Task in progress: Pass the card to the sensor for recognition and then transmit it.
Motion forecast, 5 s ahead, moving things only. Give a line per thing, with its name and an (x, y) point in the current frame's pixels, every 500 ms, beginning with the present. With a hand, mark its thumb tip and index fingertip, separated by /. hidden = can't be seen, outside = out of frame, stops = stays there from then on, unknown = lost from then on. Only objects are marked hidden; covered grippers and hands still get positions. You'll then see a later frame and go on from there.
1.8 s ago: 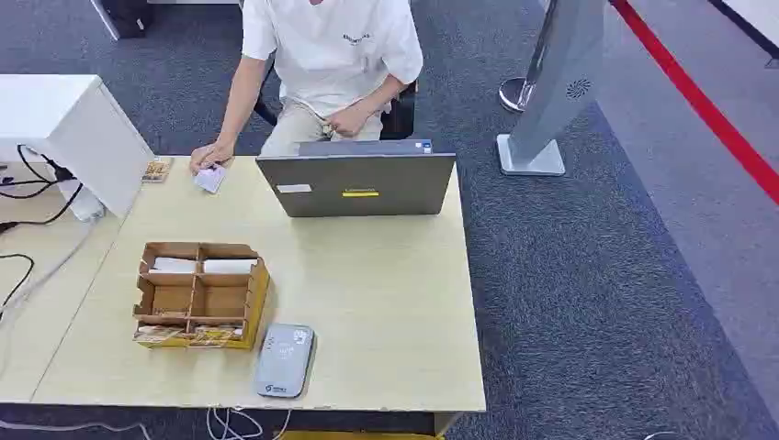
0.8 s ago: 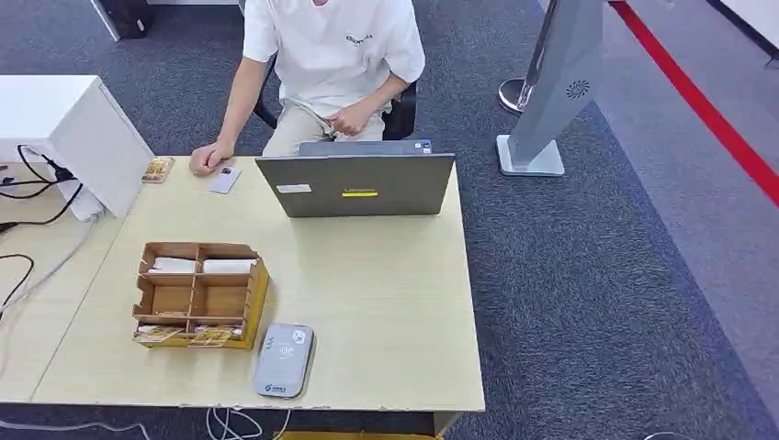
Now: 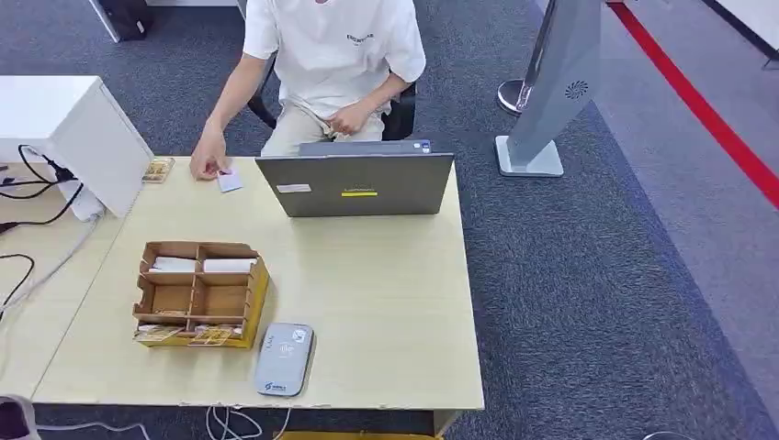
white ID card: (229, 180) (196, 165) (62, 124) (54, 138) (46, 152) hidden hidden (204, 244) (237, 273) (264, 302) (270, 315)
robot hand: outside outside outside outside (38, 160)/(33, 137) (39, 158)/(35, 135) (54, 163)/(51, 141) (147, 231)/(148, 216) (220, 287)/(222, 274) (250, 314)/(253, 302) (259, 325)/(262, 313)
human hand on the left: (226, 170)/(213, 177) (195, 159)/(184, 167) (65, 117)/(56, 122) (59, 133)/(50, 137) (53, 149)/(45, 152) (153, 122)/(142, 126) (308, 118)/(304, 126) (311, 104)/(311, 113) (316, 96)/(318, 105) stops
human hand on the right: (326, 119)/(332, 129) (326, 119)/(332, 129) (323, 125)/(325, 134) (323, 125)/(326, 134) (324, 125)/(326, 135) (325, 125)/(328, 135) (326, 119)/(331, 130) (314, 100)/(315, 111) (311, 88)/(311, 99) stops

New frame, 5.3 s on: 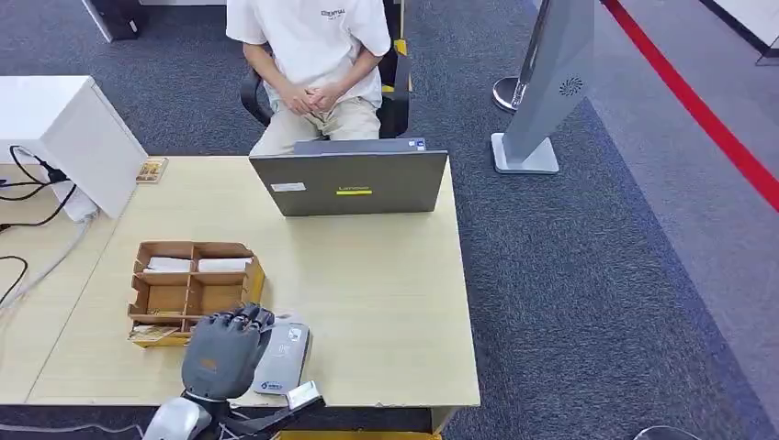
white ID card: (273, 322) (278, 334) (280, 346) (281, 358) (281, 363) (248, 290) (197, 188) (151, 114) (167, 130) (214, 171) (252, 111)
robot hand: (263, 331)/(265, 318) (267, 344)/(270, 333) (268, 355)/(271, 343) (269, 365)/(270, 353) (269, 371)/(270, 357) (232, 303)/(232, 289) (186, 201)/(185, 186) (133, 126)/(133, 109) (151, 145)/(146, 120) (163, 163)/(151, 79) (209, 244)/(198, 164)
human hand on the left: (313, 98)/(313, 111) (310, 103)/(307, 116) (307, 104)/(304, 116) (305, 104)/(303, 116) (306, 107)/(302, 118) (284, 114)/(278, 128) (309, 122)/(303, 134) (309, 122)/(304, 132) (304, 122)/(301, 132) (307, 122)/(303, 134) (296, 113)/(297, 126)
human hand on the right: (308, 92)/(308, 105) (305, 94)/(306, 108) (303, 94)/(305, 108) (301, 93)/(304, 107) (299, 94)/(303, 109) (262, 111)/(259, 124) (204, 103)/(197, 132) (183, 89)/(174, 123) (181, 119)/(181, 129) (225, 159)/(228, 167) (264, 107)/(265, 116)

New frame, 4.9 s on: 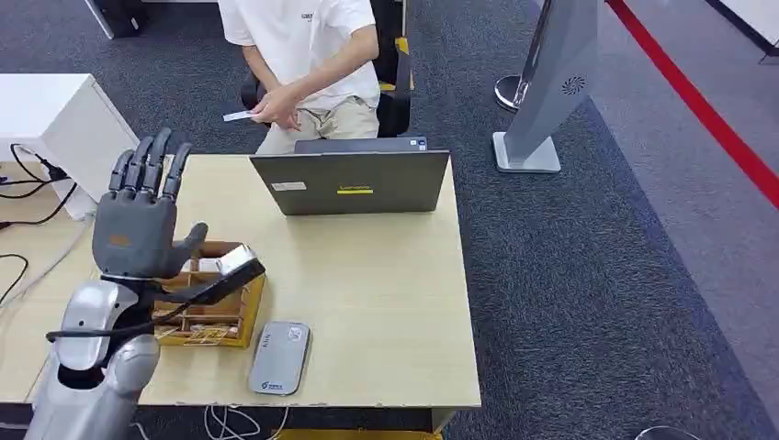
white ID card: (241, 115) (298, 95) (308, 97) (316, 106) (317, 111) stops
robot hand: (201, 226)/(186, 145) (243, 316)/(247, 243) (260, 354)/(267, 281) (262, 395)/(265, 319) (250, 399)/(248, 322) (220, 402)/(213, 325) (186, 404)/(175, 328) (179, 397)/(166, 322) (181, 373)/(165, 303) (185, 368)/(171, 296) (191, 366)/(179, 295)
human hand on the left: (297, 117)/(296, 129) (295, 97)/(303, 113) (307, 101)/(315, 113) (313, 105)/(312, 122) (312, 101)/(313, 123) stops
human hand on the right: (253, 111)/(254, 119) (308, 94)/(309, 105) (313, 95)/(313, 107) (310, 99)/(318, 118) (311, 99)/(319, 124) stops

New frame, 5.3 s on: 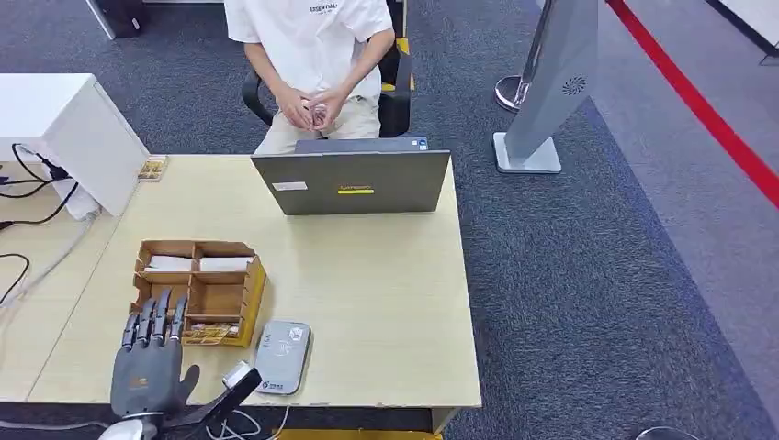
white ID card: (318, 115) (318, 115) (316, 115) (316, 115) (315, 115) (304, 113) (281, 130) (260, 159) (250, 180) stops
yellow patterned card: (208, 333) (208, 333) (208, 333) (210, 337) (211, 338) (211, 338) (208, 328) (203, 299) (186, 243) (140, 166) (132, 152)
robot hand: (195, 366)/(184, 297) (208, 363)/(200, 293) (207, 352)/(202, 310) (207, 348)/(203, 323) (207, 346)/(204, 328) (207, 346)/(204, 328) (202, 339)/(203, 321) (192, 316)/(198, 297) (173, 265)/(180, 244) (138, 179)/(140, 157) (123, 165)/(122, 144)
human hand on the left: (312, 98)/(310, 125) (312, 100)/(310, 125) (312, 100)/(308, 124) (312, 100)/(308, 124) (311, 102)/(309, 124) (294, 106)/(299, 122) (298, 114)/(301, 126) (314, 121)/(310, 132) stops
human hand on the right: (307, 103)/(319, 128) (306, 103)/(319, 128) (304, 103)/(318, 126) (305, 104)/(317, 126) (306, 107)/(316, 126) (308, 110)/(312, 121) (289, 126)/(290, 134) (259, 146)/(262, 156) (229, 152)/(230, 165) (174, 133)/(169, 152) (151, 136)/(152, 148)

